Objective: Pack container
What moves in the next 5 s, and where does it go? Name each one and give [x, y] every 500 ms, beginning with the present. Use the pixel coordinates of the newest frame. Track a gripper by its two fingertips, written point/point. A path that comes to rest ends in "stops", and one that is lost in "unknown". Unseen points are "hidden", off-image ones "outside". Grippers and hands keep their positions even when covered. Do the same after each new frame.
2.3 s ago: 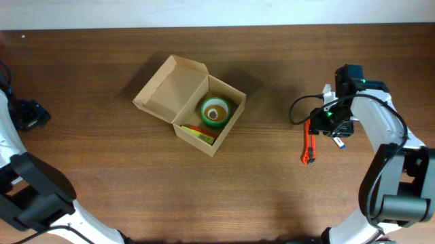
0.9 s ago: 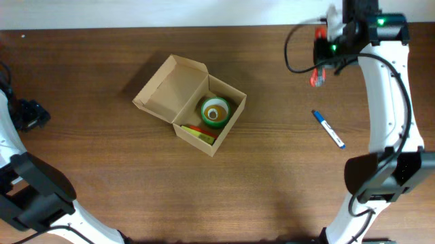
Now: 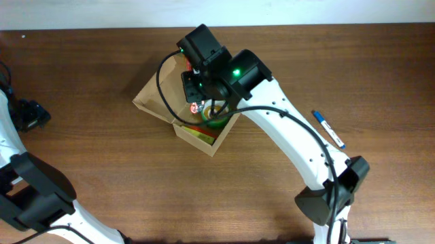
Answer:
orange utility knife: [193, 85] [200, 97] [207, 108] [213, 119] [217, 122] [221, 124] stops
robot's right gripper: [195, 86]/[197, 86] [201, 105]/[202, 106] [217, 117]/[218, 118] [216, 118]/[217, 118] [219, 125]/[221, 126] [214, 120]/[222, 126] [214, 111]/[214, 111] [224, 106]/[224, 106] [266, 82]/[266, 82] [349, 124]/[355, 124] [341, 135]/[354, 131]

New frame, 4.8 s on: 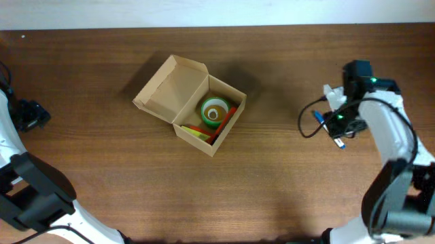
blue and white marker: [328, 129] [328, 129] [329, 129] [328, 117] [235, 99] [202, 102] [222, 113] [224, 121] stops
robot's right gripper: [331, 134]/[343, 130] [337, 132]/[349, 127] [325, 134]/[337, 127] [328, 122]/[328, 122] [226, 70]/[226, 71] [198, 101]/[199, 101] [220, 116]/[220, 116] [222, 122]/[222, 123] [219, 122]/[226, 125] [218, 103]/[218, 103] [354, 40]/[354, 40]

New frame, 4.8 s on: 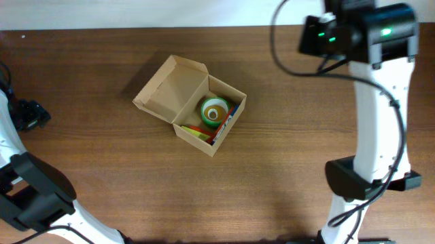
orange utility knife: [222, 125] [222, 125] [222, 125] [220, 126] [216, 128] [211, 127] stops
blue and white marker: [224, 125] [224, 125] [224, 125] [223, 126] [220, 127] [215, 128] stops
cardboard box with hinged lid: [191, 104] [191, 104] [191, 104] [194, 104] [201, 101] [212, 97] [216, 96] [216, 96] [216, 96] [216, 93] [216, 92]
green tape roll: [215, 112] [215, 112] [215, 112] [215, 112] [218, 112] [222, 114] stops
yellow highlighter: [197, 134] [197, 134] [197, 134] [195, 132] [192, 127] [193, 117] [194, 113] stops
robot's left gripper: [7, 151]/[42, 129] [77, 72]/[79, 69] [143, 91]/[143, 91] [149, 124]/[150, 124] [155, 107]/[157, 107] [171, 76]/[174, 76] [155, 77]/[159, 77] [176, 80]/[177, 79] [184, 78]/[185, 77] [194, 71]/[195, 70] [194, 60]/[194, 60]
robot's right gripper: [316, 42]/[316, 42] [401, 32]/[401, 32] [339, 72]/[339, 72] [340, 73]/[340, 73] [340, 72]/[340, 72] [334, 70]/[334, 70] [309, 64]/[309, 64] [273, 72]/[273, 72] [252, 84]/[252, 84] [245, 74]/[245, 74] [248, 65]/[248, 65]

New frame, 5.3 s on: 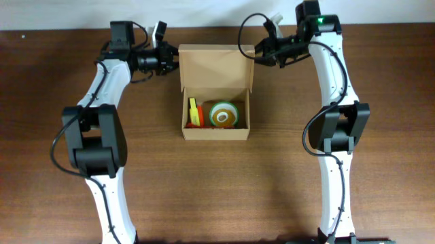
cardboard box with hinged lid: [216, 93] [215, 113] stops
robot's left gripper: [192, 57]/[192, 57] [202, 80]/[202, 80] [190, 108]/[190, 108] [181, 124]/[181, 124] [155, 82]/[157, 82] [73, 74]/[112, 71] [73, 74]/[112, 71] [73, 73]/[112, 71] [73, 73]/[112, 71] [73, 73]/[112, 71] [48, 55]/[95, 51]
robot's right gripper: [245, 57]/[245, 57] [245, 66]/[245, 66] [238, 98]/[238, 98] [246, 127]/[246, 127] [265, 67]/[265, 67] [310, 42]/[344, 52] [310, 41]/[345, 52] [379, 41]/[427, 55] [338, 139]/[373, 149] [329, 141]/[362, 151] [329, 141]/[362, 151]

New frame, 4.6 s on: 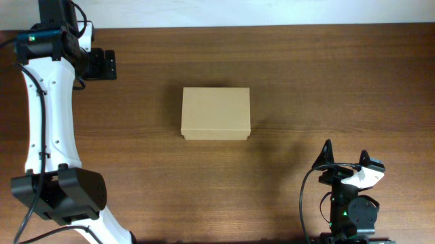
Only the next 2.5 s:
robot's left gripper: [73, 73]/[112, 71] [50, 62]/[99, 59] [108, 155]/[145, 155] stops

